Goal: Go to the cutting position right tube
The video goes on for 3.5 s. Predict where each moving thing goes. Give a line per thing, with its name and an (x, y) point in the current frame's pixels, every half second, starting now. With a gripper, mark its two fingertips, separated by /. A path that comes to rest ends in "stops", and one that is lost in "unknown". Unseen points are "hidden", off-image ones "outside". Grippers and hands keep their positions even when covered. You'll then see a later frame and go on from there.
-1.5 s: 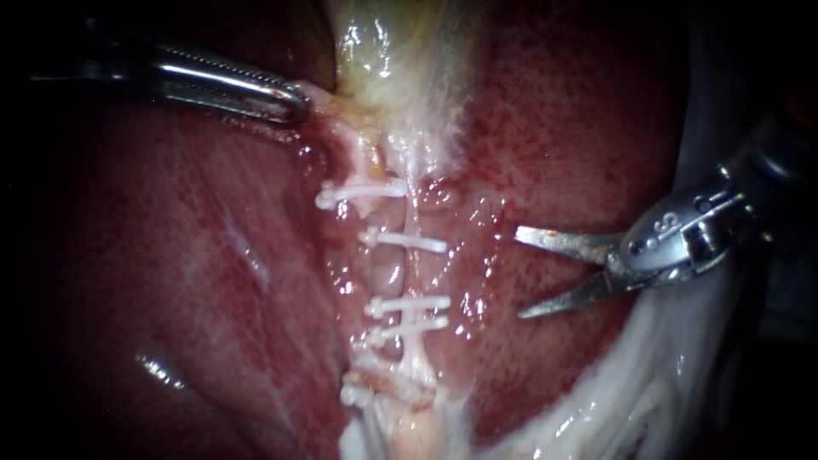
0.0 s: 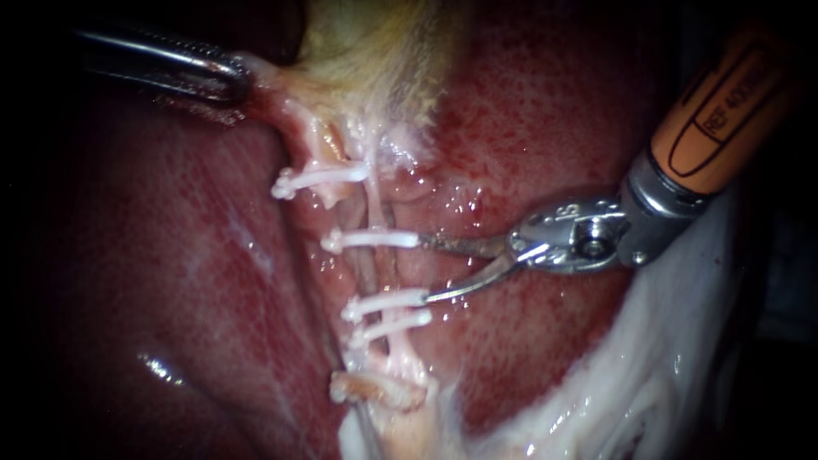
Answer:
thin pink tissue tube: (386, 262) (386, 262) (383, 263) (374, 266) (364, 268) (354, 272) (359, 280) (359, 280)
white surgical clip: (371, 239) (371, 239) (367, 240) (358, 243) (348, 245) (339, 251) (345, 259) (344, 259)
white surgical clip: (385, 303) (385, 303) (382, 305) (375, 309) (367, 313) (358, 320) (363, 328) (362, 328)
white surgical clip: (390, 327) (390, 327) (387, 329) (381, 333) (373, 336) (365, 342) (369, 350) (368, 350)
right gripper: (417, 240)/(424, 299) (399, 251)/(396, 303) (373, 258)/(368, 307) (335, 260)/(343, 311) (299, 264)/(318, 317) (281, 271)/(302, 323) (279, 281)/(304, 336) (276, 280)/(304, 333)

